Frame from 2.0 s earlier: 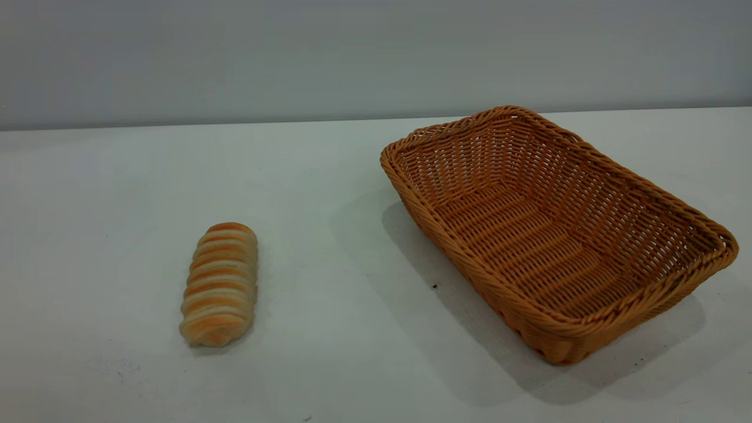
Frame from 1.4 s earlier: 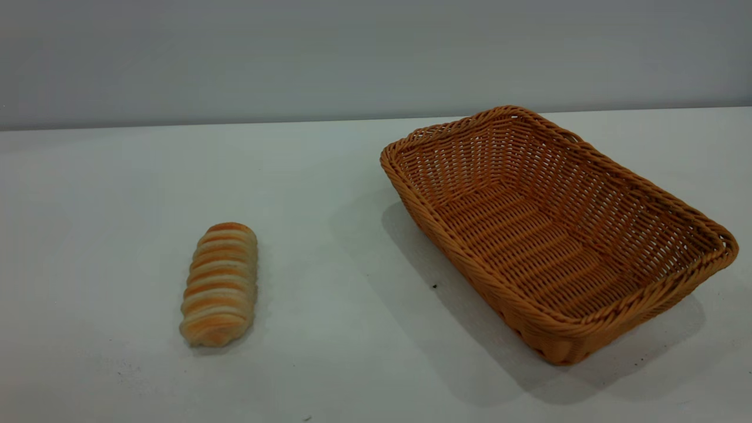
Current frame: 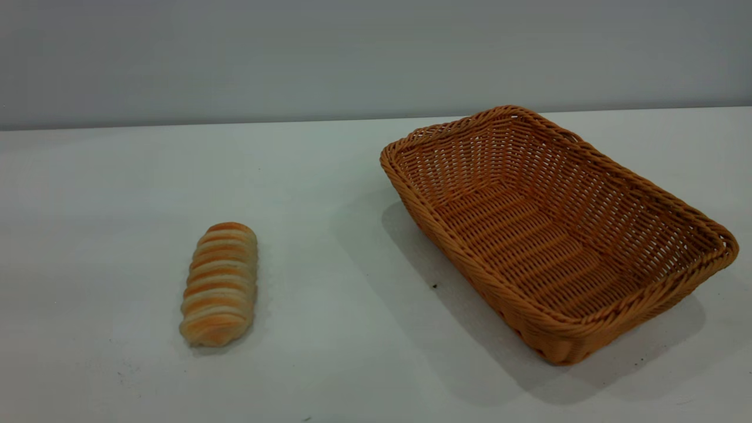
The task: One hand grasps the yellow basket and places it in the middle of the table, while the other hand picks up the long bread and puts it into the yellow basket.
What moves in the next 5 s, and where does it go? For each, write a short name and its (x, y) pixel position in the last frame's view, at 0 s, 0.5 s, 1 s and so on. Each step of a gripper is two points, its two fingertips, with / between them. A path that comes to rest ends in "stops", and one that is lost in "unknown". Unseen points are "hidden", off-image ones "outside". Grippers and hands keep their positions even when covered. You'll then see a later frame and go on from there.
yellow-brown wicker basket: (556, 233) (556, 233) (556, 233) (554, 232) (551, 230) (518, 230) (452, 242) (383, 256) (384, 264) stops
robot's left gripper: outside outside outside outside outside outside outside outside outside outside/(48, 198) (97, 215)/(144, 203)
robot's right gripper: outside (708, 171)/outside (668, 249)/(739, 288) (640, 292)/(705, 327) (613, 265)/(670, 299) (616, 297)/(640, 311) (565, 248)/(570, 250) (524, 259)/(531, 261) (507, 234)/(558, 233) (511, 101)/(558, 95) outside/(573, 12)

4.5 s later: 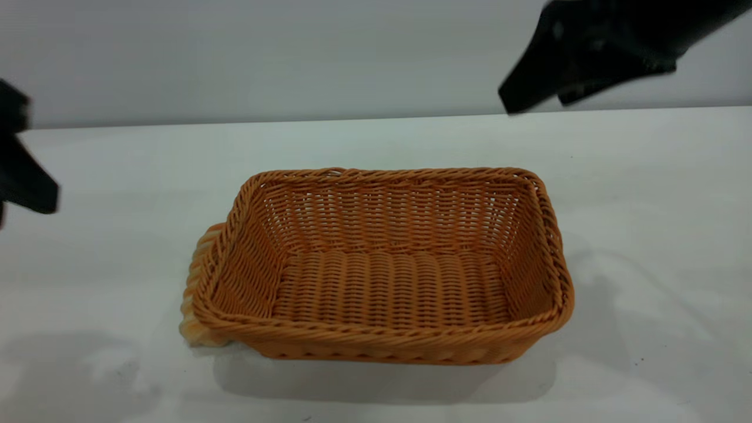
long ridged bread: (220, 284) (220, 284) (220, 284) (219, 284) (219, 284) (218, 283) (206, 248) (218, 176) (309, 200) (342, 243) (372, 283)
robot's left gripper: outside/(53, 198) (100, 215)/(147, 203) (161, 231)/(201, 221) (168, 248)/(204, 237) (202, 253)/(233, 240) (210, 270)/(238, 258) (201, 235)/(204, 234) (206, 130)/(209, 129) (329, 167)/(333, 167) (320, 195)/(366, 199) outside
robot's right gripper: (511, 96)/(558, 91) outside/(575, 7) outside outside outside outside outside outside outside outside outside

